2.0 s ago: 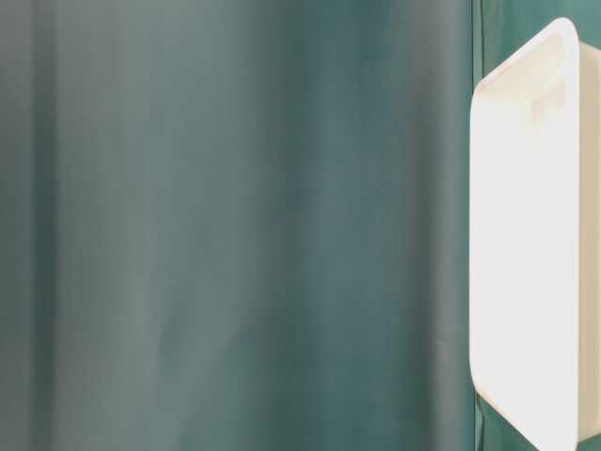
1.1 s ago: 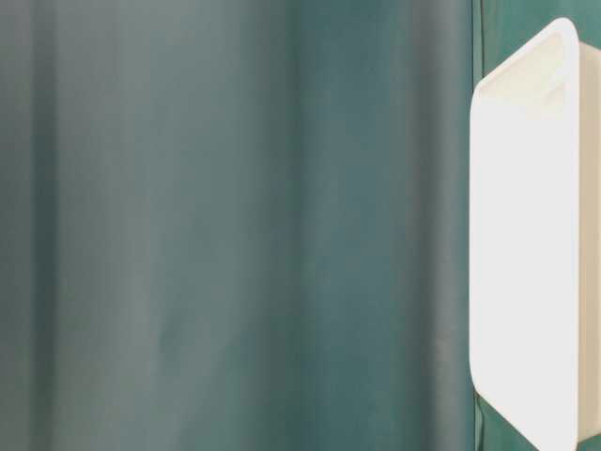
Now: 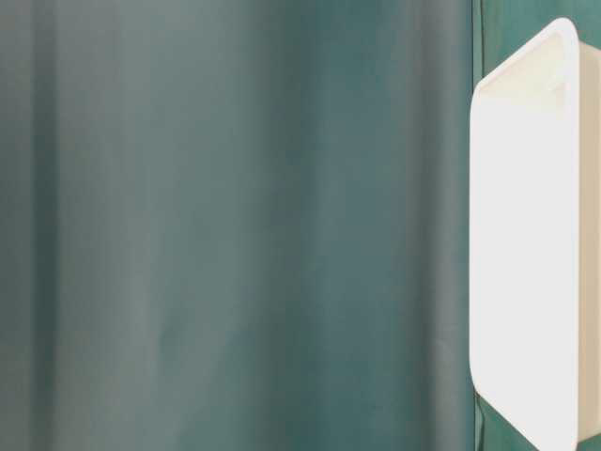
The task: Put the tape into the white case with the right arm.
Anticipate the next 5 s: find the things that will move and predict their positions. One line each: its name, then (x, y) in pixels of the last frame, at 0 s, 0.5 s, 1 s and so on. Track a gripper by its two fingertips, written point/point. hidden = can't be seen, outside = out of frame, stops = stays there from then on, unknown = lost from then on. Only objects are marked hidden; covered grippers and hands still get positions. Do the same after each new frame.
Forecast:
robot's right gripper: outside outside outside outside/(534, 143) outside/(578, 260) outside outside outside outside outside outside

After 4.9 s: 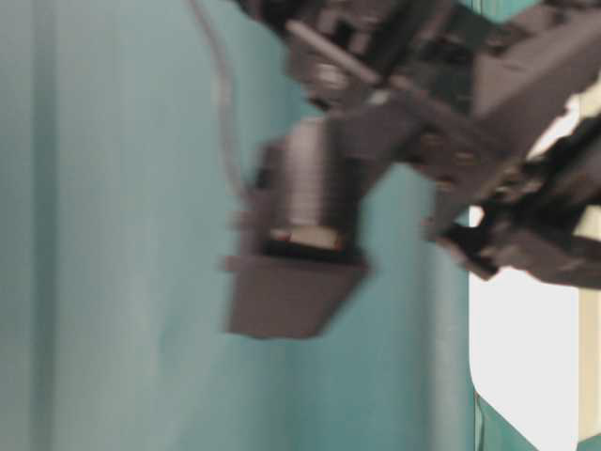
blue tape roll: hidden hidden hidden hidden (457, 236) (468, 231) (515, 232) (525, 233) stops
robot's right gripper: outside outside (520, 342)/(513, 340) (448, 288)/(444, 285) (440, 231)/(437, 228) (441, 231)/(438, 228) (467, 230)/(450, 211) (459, 145)/(441, 132) (438, 18)/(421, 17) outside outside

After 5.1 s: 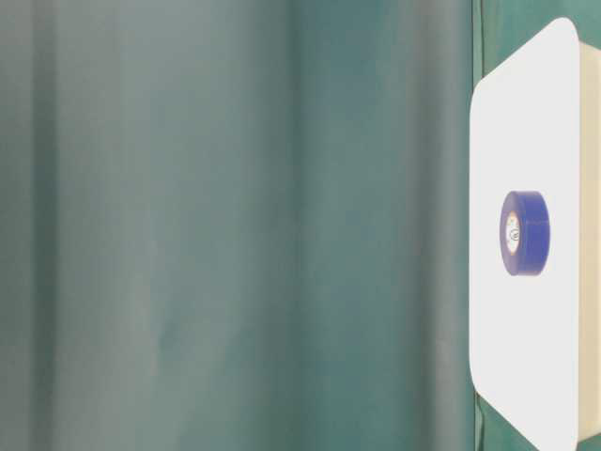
red tape roll: hidden hidden hidden hidden hidden hidden hidden hidden (599, 344) (577, 335) (542, 320)
robot's right gripper: outside outside outside/(528, 35) outside/(597, 244) outside outside outside outside outside outside (591, 327)/(580, 327)

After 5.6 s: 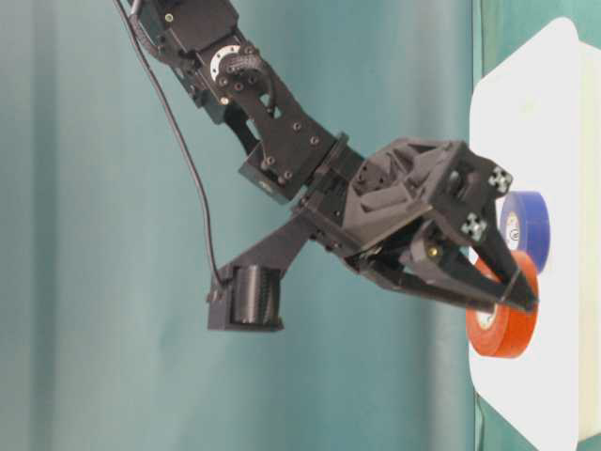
red tape roll: (502, 303) (500, 231) (497, 158) (530, 144) (558, 133) stops
robot's right gripper: (516, 304)/(509, 303) (520, 185)/(512, 187) (509, 150)/(503, 151) (523, 131)/(514, 132) (560, 105)/(519, 114) (549, 11)/(508, 31) outside outside outside outside outside

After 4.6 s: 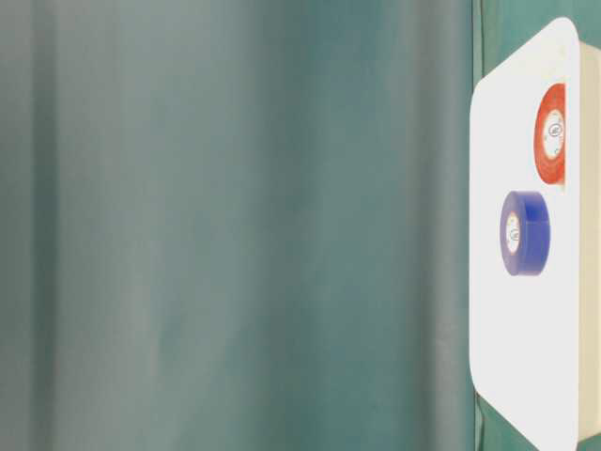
white tape roll: hidden hidden hidden hidden hidden hidden hidden hidden hidden (561, 191) (523, 184)
robot's right gripper: outside outside outside outside outside outside outside outside outside (581, 178)/(571, 180) (488, 187)/(483, 185)

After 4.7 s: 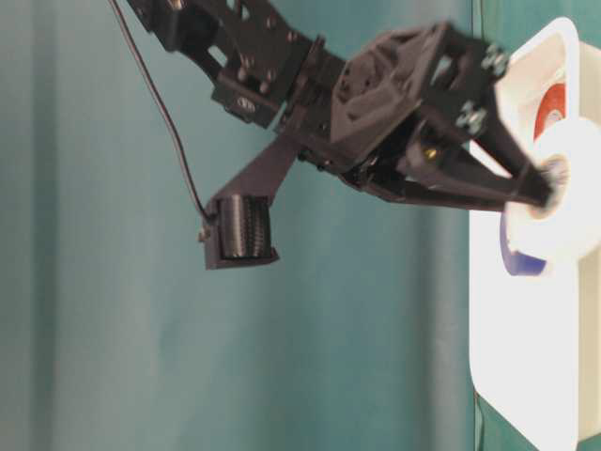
white tape roll: (561, 191) (503, 181) (472, 158) (503, 150) (524, 146) stops
robot's right gripper: (530, 197)/(522, 197) (477, 179)/(472, 176) (451, 159)/(446, 156) (469, 143)/(459, 138) (497, 120)/(472, 109) (480, 38)/(456, 35) outside outside outside outside outside

